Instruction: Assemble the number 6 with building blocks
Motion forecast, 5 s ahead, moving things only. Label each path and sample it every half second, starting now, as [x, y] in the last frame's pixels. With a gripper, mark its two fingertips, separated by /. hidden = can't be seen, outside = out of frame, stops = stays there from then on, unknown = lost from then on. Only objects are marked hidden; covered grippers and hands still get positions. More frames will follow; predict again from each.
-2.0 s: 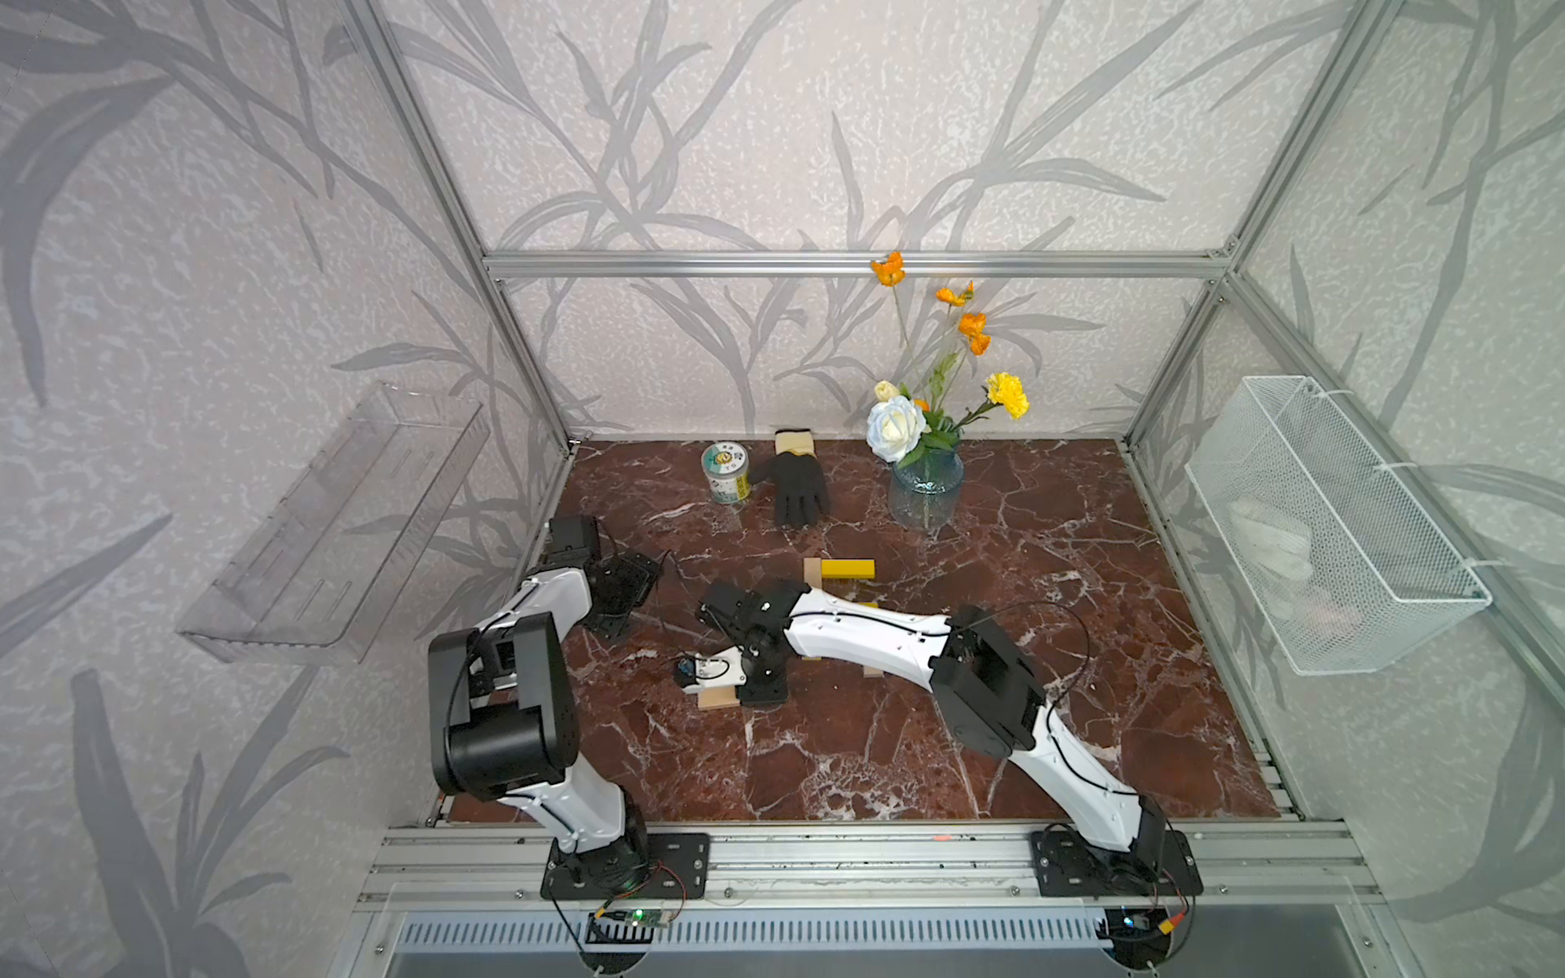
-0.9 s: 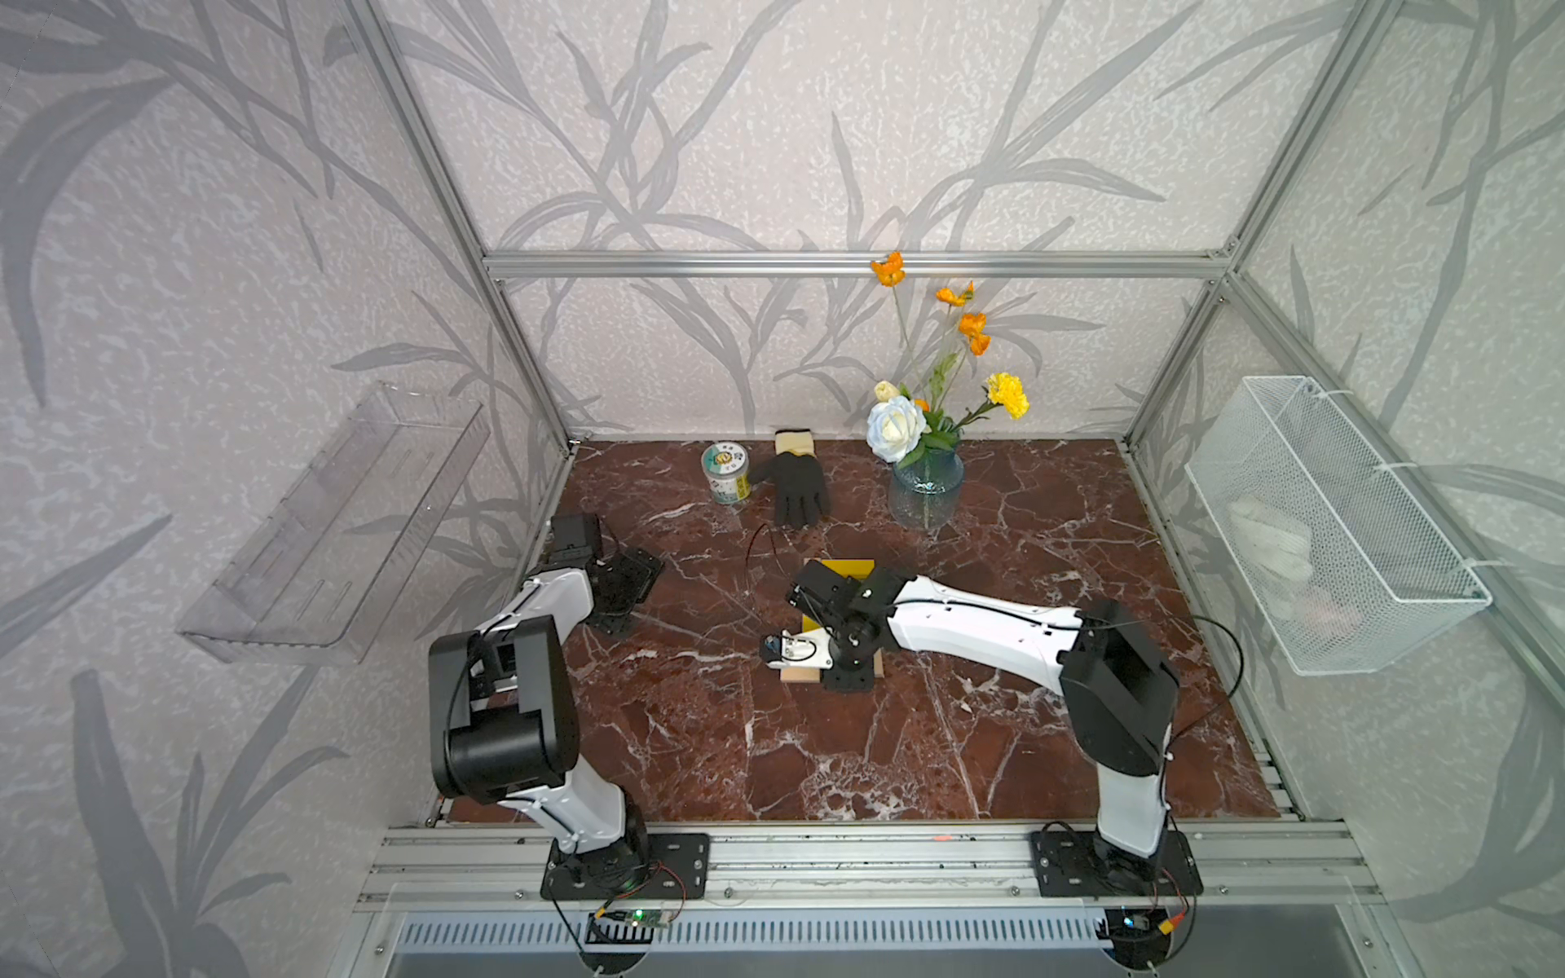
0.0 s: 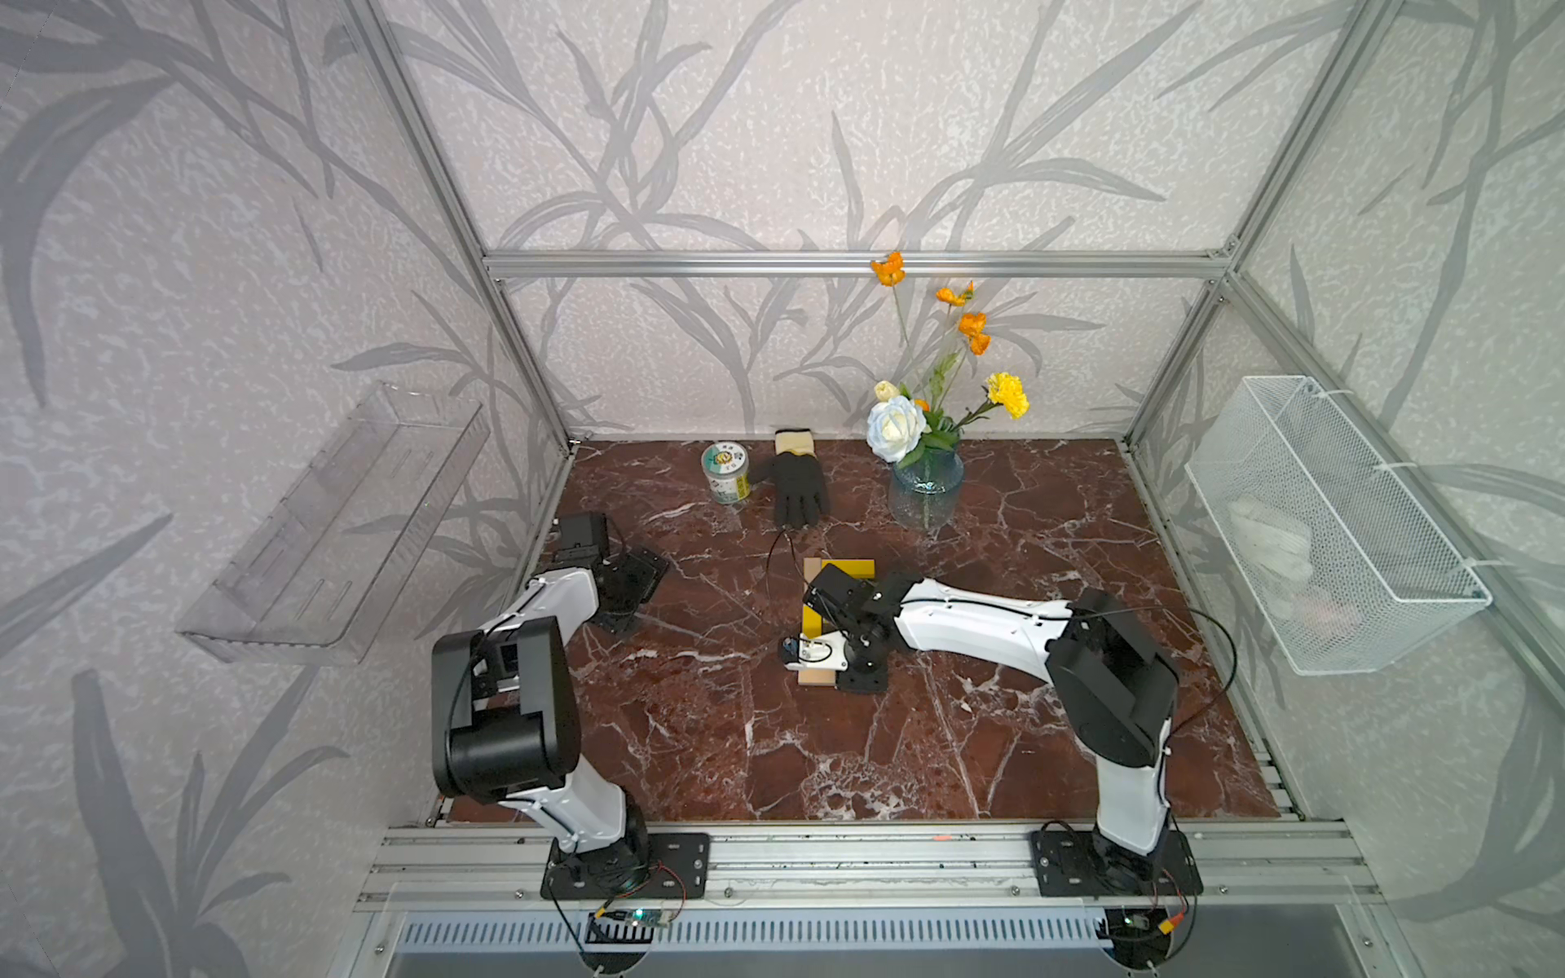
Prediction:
robot's right gripper: [851, 685]/[851, 666] [854, 685]/[854, 667] [856, 681]/[856, 663] [855, 678]/[855, 658] [858, 678]/[858, 643] [842, 650]/[848, 602] [906, 557]/[907, 556] [913, 631]/[914, 629] [898, 658]/[899, 656] stops

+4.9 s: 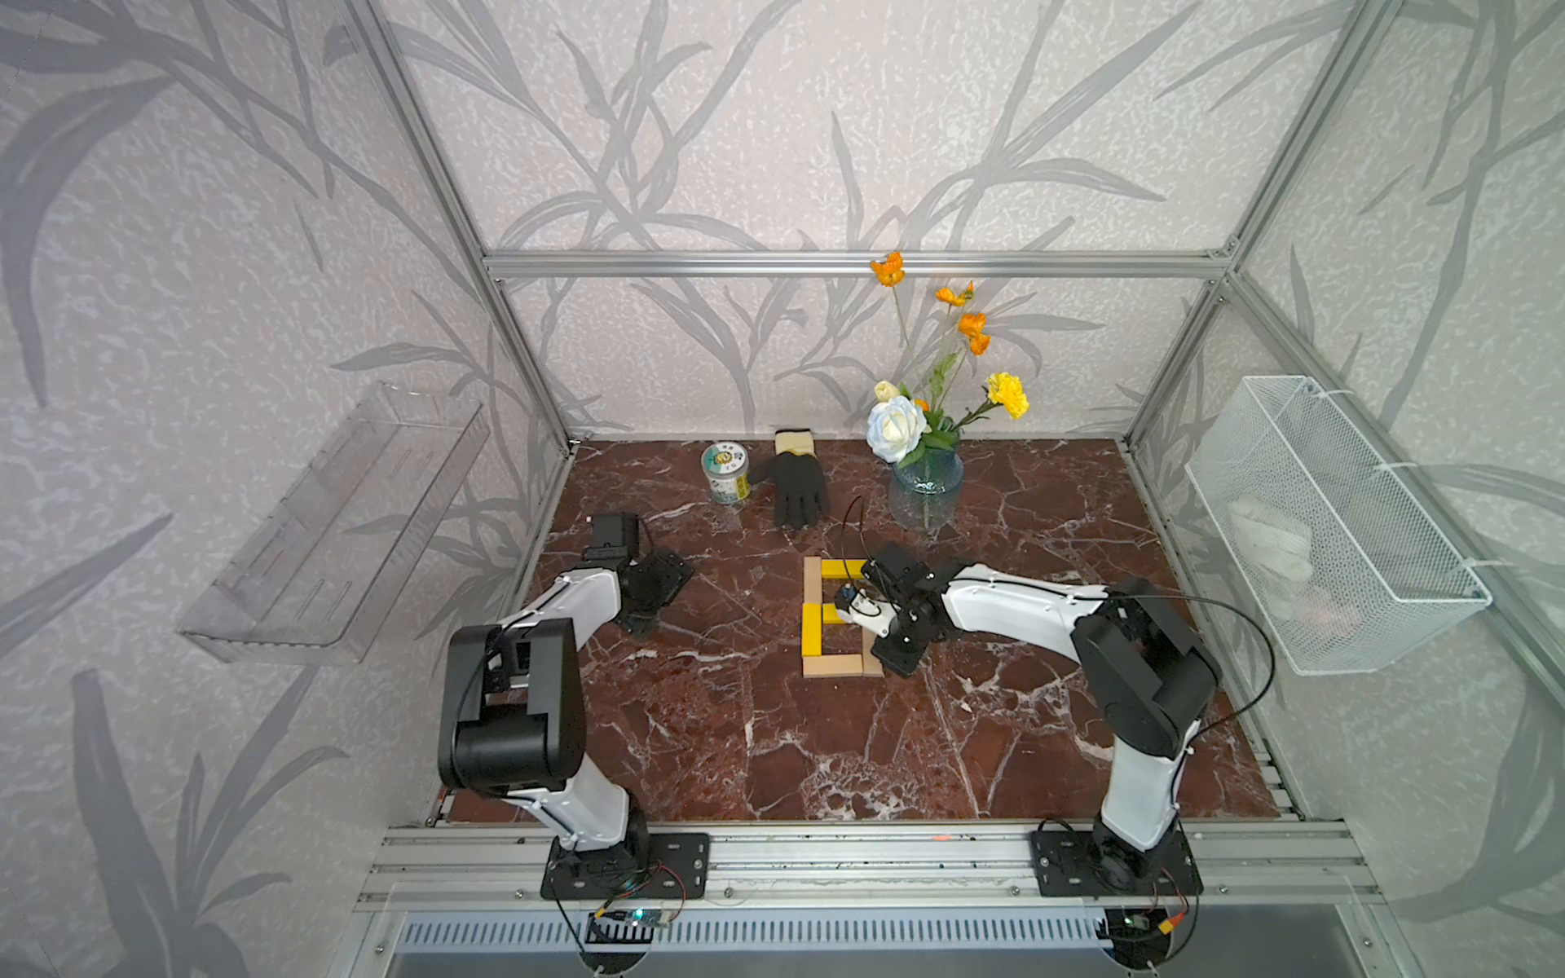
robot's left gripper: [657, 617]/[689, 574] [657, 617]/[689, 574] [660, 604]/[694, 563] [687, 597]/[723, 559] [744, 594]/[748, 592] [762, 604]/[763, 603] [774, 608]/[774, 608] [781, 606]/[781, 606] stops
robot's right gripper: [887, 659]/[887, 658] [890, 657]/[891, 656] [901, 619]/[924, 595] [896, 590]/[898, 588] [894, 599]/[896, 598] [899, 613]/[900, 612] stops

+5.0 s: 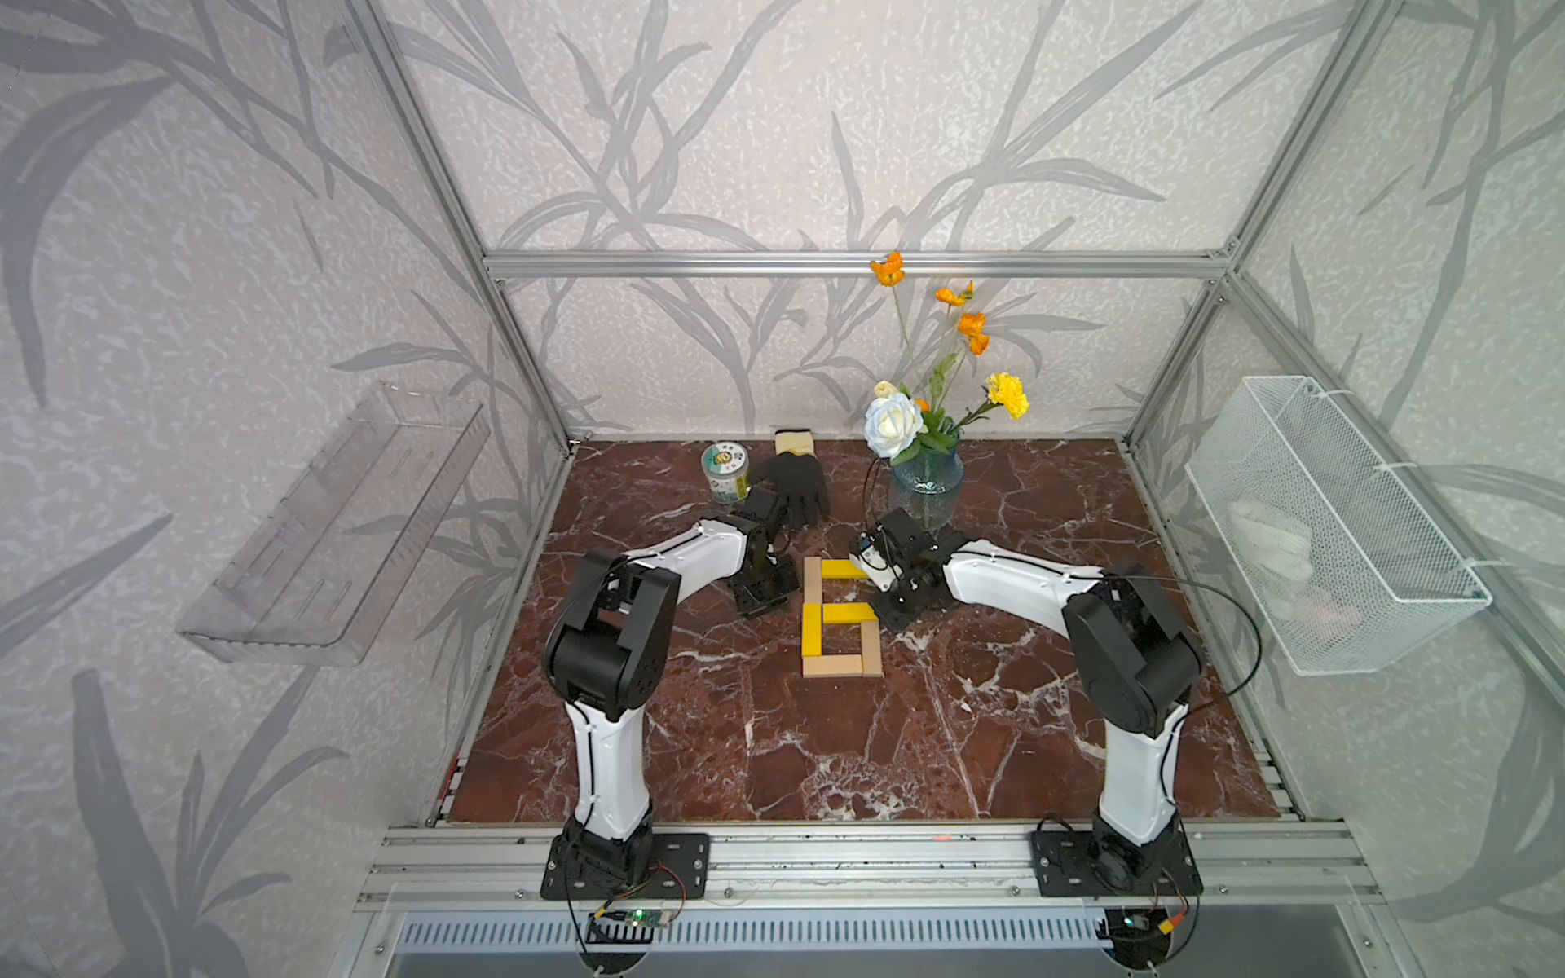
robot's left gripper: [789, 609]/[790, 608] [792, 610]/[793, 610] [796, 613]/[796, 613] [797, 611]/[797, 611] [799, 610]/[800, 610] [800, 611]/[800, 611] [800, 612]/[801, 612] [753, 615]/[781, 606] [652, 564]/[708, 538] [544, 609]/[607, 572] [558, 632]/[618, 598]
robot's right gripper: [887, 612]/[888, 611] [885, 613]/[886, 612] [884, 614]/[885, 613] [882, 615]/[883, 614] [881, 615]/[882, 614] [880, 618]/[881, 616] [882, 618]/[883, 616] [894, 616]/[913, 602] [914, 569]/[968, 538] [1017, 583]/[1086, 577] [992, 610]/[1054, 602]

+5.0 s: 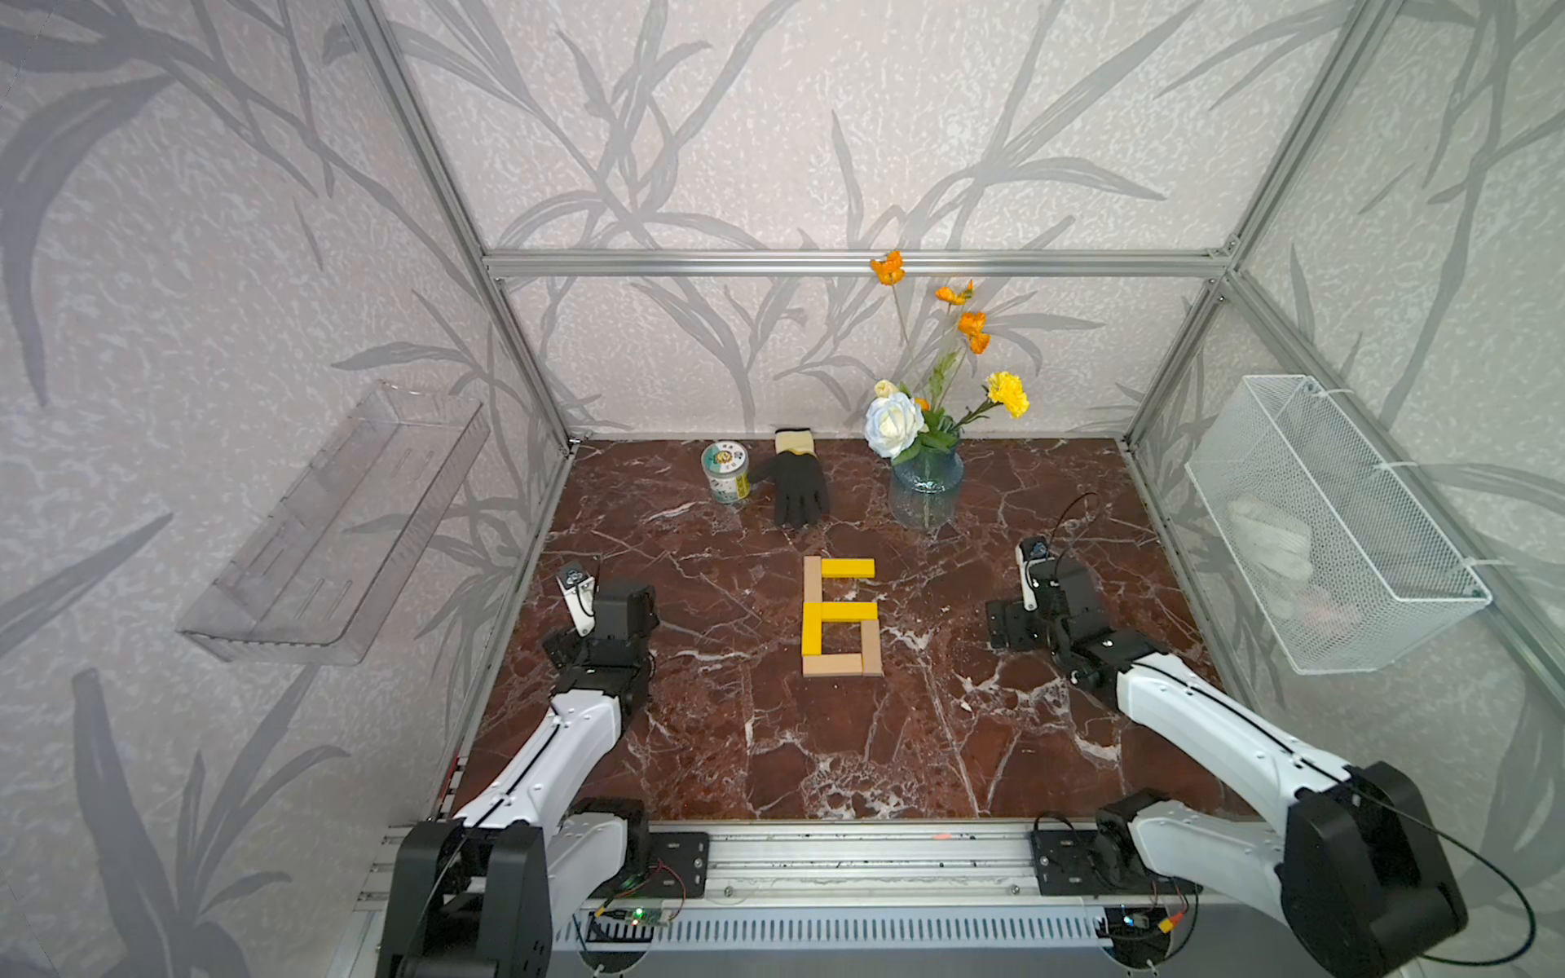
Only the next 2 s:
robot's left gripper: [558, 632]/[618, 598] [576, 616]/[634, 586] [602, 577]/[659, 563] stops
robot's right gripper: [992, 610]/[1054, 602] [981, 599]/[1040, 582] [976, 603]/[1032, 583] [980, 564]/[1032, 547] [1002, 585]/[1060, 577]

